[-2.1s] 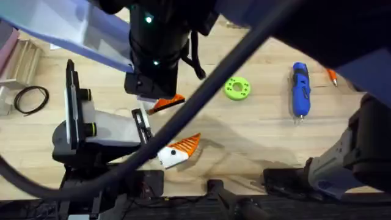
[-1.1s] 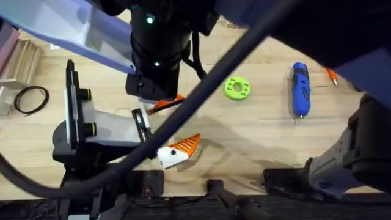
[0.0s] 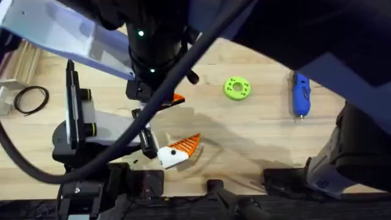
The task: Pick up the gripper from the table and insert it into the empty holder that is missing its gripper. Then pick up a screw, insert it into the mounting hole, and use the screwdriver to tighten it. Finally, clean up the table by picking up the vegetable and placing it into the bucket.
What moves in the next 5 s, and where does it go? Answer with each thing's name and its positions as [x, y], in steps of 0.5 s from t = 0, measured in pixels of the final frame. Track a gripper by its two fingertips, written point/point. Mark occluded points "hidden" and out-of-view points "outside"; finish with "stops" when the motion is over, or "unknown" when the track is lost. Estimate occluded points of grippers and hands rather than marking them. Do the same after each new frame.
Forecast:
robot's right gripper: [152, 94]/[152, 94] [152, 94]/[152, 94] [153, 94]/[153, 94] [153, 95]/[153, 95] [151, 94]/[151, 94] [153, 95]/[153, 95] [153, 95]/[153, 95] [150, 85]/[150, 85] [153, 87]/[153, 87] [152, 90]/[152, 90] [152, 91]/[152, 91]

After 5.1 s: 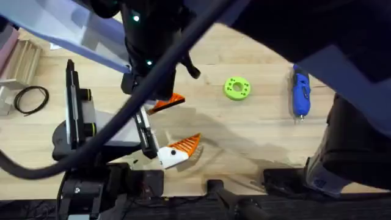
robot's right gripper: [152, 91]/[152, 91] [152, 93]/[152, 93] [152, 95]/[152, 95] [152, 95]/[152, 95] [154, 99]/[154, 99] [154, 101]/[155, 97] [149, 112]/[157, 76] [152, 98]/[167, 63] [191, 95]/[212, 68] [258, 65]/[289, 55] [285, 57]/[319, 57]

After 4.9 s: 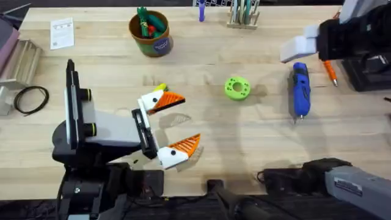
blue electric screwdriver: [301, 90] [301, 90] [301, 90] [301, 90] [301, 90] [301, 90] [301, 90] [301, 89] [311, 61] [317, 11] [287, 4]
small black screw: [155, 100] [156, 103] [160, 114] stops
robot's left gripper: [186, 102]/[201, 134] [188, 104]/[199, 131] [193, 117]/[193, 117] stops
robot's right gripper: [285, 57]/[319, 55] [286, 67]/[317, 69] [295, 66]/[327, 72] [296, 74]/[326, 80] [292, 76]/[321, 80] [286, 83]/[313, 86] [289, 82]/[313, 85] [301, 82]/[301, 82] [308, 63]/[308, 63] outside outside

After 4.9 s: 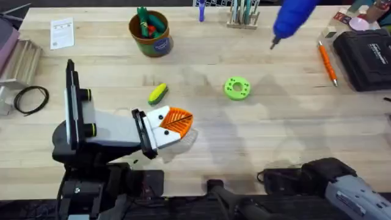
blue electric screwdriver: [302, 2] [227, 9] [161, 35] [140, 52] [142, 54] [143, 57] [141, 59] [141, 50] [152, 54] [148, 61] [145, 59]
robot's right gripper: outside outside [153, 1]/[153, 1] [128, 41]/[128, 41] [131, 51]/[131, 51] [133, 55]/[133, 55] [133, 58]/[133, 58] [130, 47]/[130, 47] [140, 50]/[140, 50] [139, 57]/[139, 57] [135, 54]/[135, 54]

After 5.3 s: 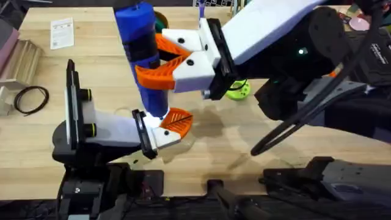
blue electric screwdriver: [144, 59] [144, 59] [143, 60] [142, 61] [150, 57] [164, 51] [178, 44] [254, 52] [286, 71] [290, 69] [290, 67]
robot's right gripper: [134, 58]/[134, 58] [134, 58]/[134, 58] [134, 60]/[134, 60] [133, 62]/[133, 62] [133, 62]/[133, 62] [107, 28]/[107, 28] [142, 23]/[142, 23] [250, 41]/[250, 41] [278, 67]/[278, 67] [281, 65]/[281, 65] [279, 66]/[280, 63]

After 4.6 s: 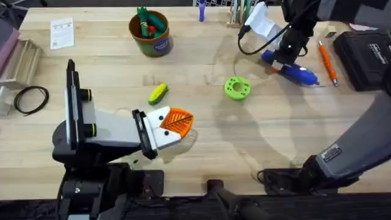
yellow and green toy corn: [158, 94] [158, 94] [158, 94] [158, 94] [158, 94] [158, 94] [158, 94] [158, 94] [158, 94] [157, 93] [153, 62]
small black screw: [161, 118] [159, 111] [157, 104] [148, 95] [116, 85] hidden hidden hidden hidden hidden hidden
robot's left gripper: [193, 118]/[193, 118] [193, 118]/[193, 118] [190, 110]/[197, 126] [183, 97]/[200, 128] [148, 78]/[177, 94] [125, 65]/[160, 76] [122, 72]/[155, 81] [138, 77]/[165, 88] [146, 87]/[169, 98] [159, 93]/[160, 94] [159, 65]/[159, 65]
robot's right gripper: [281, 64]/[281, 64] [276, 69]/[282, 57] [256, 63]/[268, 40] [245, 52]/[276, 37] [274, 68]/[311, 64] [283, 97]/[318, 96] stops

